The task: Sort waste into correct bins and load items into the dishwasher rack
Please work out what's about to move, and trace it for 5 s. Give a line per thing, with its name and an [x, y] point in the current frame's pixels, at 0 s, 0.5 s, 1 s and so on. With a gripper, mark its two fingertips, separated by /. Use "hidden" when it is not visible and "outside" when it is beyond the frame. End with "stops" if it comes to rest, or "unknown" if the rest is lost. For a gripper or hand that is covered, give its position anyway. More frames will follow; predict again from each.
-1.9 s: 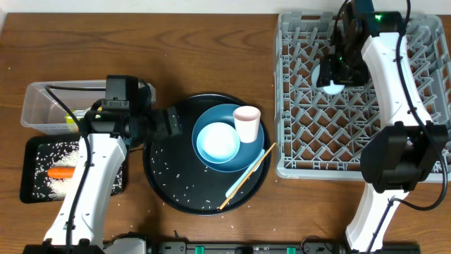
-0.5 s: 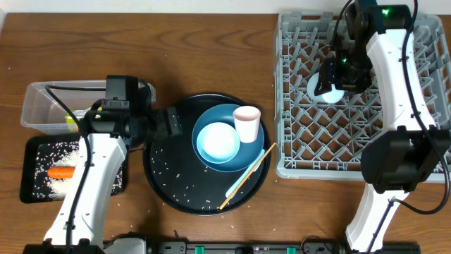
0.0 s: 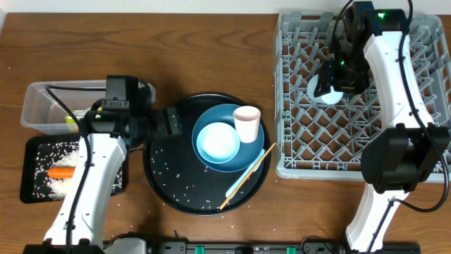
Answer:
light blue cup: [326, 88] [325, 95] [321, 96] [317, 98] [314, 101] stops
robot's left gripper: [149, 133]/[180, 123] [149, 133]/[180, 123] [149, 133]/[180, 123] [149, 133]/[180, 123] [149, 133]/[180, 123] [149, 133]/[180, 123] [160, 120]/[186, 108] [223, 110]/[244, 103] [227, 124]/[241, 118] [231, 119]/[234, 118] [223, 117]/[234, 112]
robot's right gripper: [319, 94]/[337, 95] [318, 100]/[336, 101] [318, 100]/[335, 101] [315, 87]/[344, 88] [296, 85]/[319, 85] [265, 103]/[282, 99] [294, 95]/[310, 94] [323, 87]/[340, 88] stops

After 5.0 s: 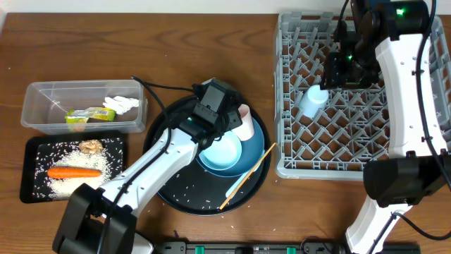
pink cup: [240, 122] [241, 123] [233, 105] [226, 87] [218, 70] [223, 75] [228, 80] [227, 80] [226, 82] [224, 82] [229, 80]
robot's left gripper: [223, 117]/[234, 112] [223, 121]/[233, 116] [234, 123]/[234, 122] [229, 107]/[230, 107] [204, 70]/[204, 69] [215, 78]/[215, 77] [215, 77]/[215, 77] [215, 78]/[215, 77] [215, 79]/[215, 78] [213, 78]/[213, 78] [224, 74]/[224, 74]
robot's right gripper: [323, 87]/[339, 87] [323, 87]/[339, 87] [323, 87]/[339, 87] [310, 87]/[330, 87] [277, 77]/[285, 71] [264, 79]/[263, 64] [251, 88]/[248, 70] [241, 94]/[238, 75] [239, 92]/[237, 80] [238, 90]/[236, 78] [232, 95]/[227, 75]

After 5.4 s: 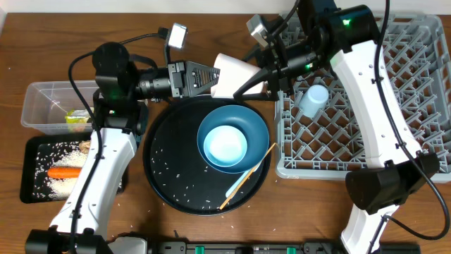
pink cup: [237, 77] [239, 79] [240, 76] [252, 60] [277, 58] [343, 76] [381, 102] [389, 125] [377, 131] [367, 131] [360, 133]
robot's left gripper: [225, 73]/[225, 73] [227, 82]/[227, 81] [231, 84]/[231, 83] [223, 76]/[223, 76] [219, 87]/[219, 87] [199, 108]/[199, 108] [174, 113]/[198, 98] stops
robot's right gripper: [235, 92]/[230, 76] [236, 91]/[233, 75] [237, 84]/[235, 69] [241, 72]/[240, 59] [265, 61]/[272, 51] [346, 81]/[367, 85] [380, 99]/[402, 105] [382, 120]/[402, 128] [365, 127]/[383, 135] [360, 123]/[378, 130] [350, 127]/[379, 137]

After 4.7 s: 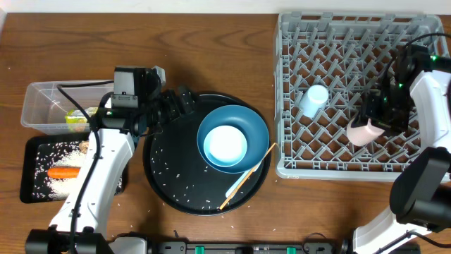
robot's right gripper: [356, 126]/[374, 133] [349, 128]/[380, 139] [340, 106]/[367, 113] [247, 116]/[266, 108] [236, 139]/[254, 130] [231, 140]/[244, 134] [224, 145]/[246, 135] [232, 145]/[243, 140] stops

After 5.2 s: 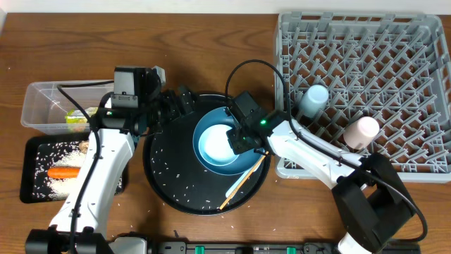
small light blue bowl: [220, 145] [220, 148] [221, 148] [222, 147] [222, 147] [222, 147] [223, 146] [230, 140] [325, 123] [413, 104] hidden
robot's right gripper: [234, 142]/[240, 139] [236, 142]/[238, 141] [235, 130]/[235, 130] [328, 105]/[328, 105] [290, 117]/[301, 115] [233, 142]/[243, 138] [236, 147]/[236, 147] [239, 131]/[239, 131] [354, 114]/[354, 114] outside outside

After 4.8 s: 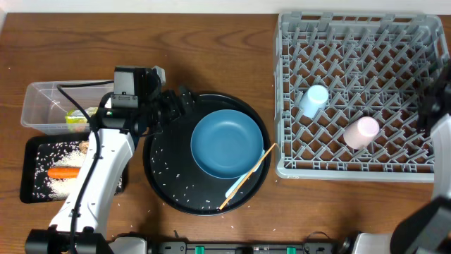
small light blue bowl: hidden hidden [445, 107] [422, 117] stops
dark blue plate: [227, 144] [227, 144] [227, 144] [227, 144] [227, 144] [227, 144] [227, 144] [223, 143] [216, 138] stops
wooden chopstick: [247, 176] [247, 176] [247, 176] [247, 176] [247, 176] [247, 176] [247, 176] [248, 176] [250, 169] stops
robot's right gripper: outside outside outside [402, 104]/[426, 101] [374, 84]/[400, 80] [259, 89]/[270, 86] [238, 116]/[248, 112] [241, 122]/[247, 120] [241, 122]/[241, 122] [247, 92]/[247, 92] [253, 94]/[253, 94]

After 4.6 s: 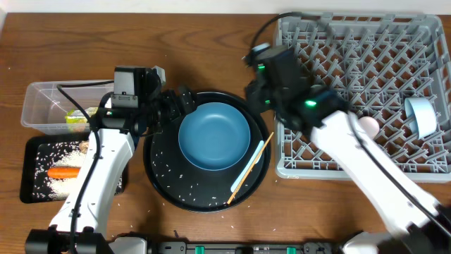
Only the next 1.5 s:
robot's right gripper: [254, 84]/[254, 84] [251, 104]/[251, 104] [252, 117]/[252, 117] [248, 121]/[260, 122]

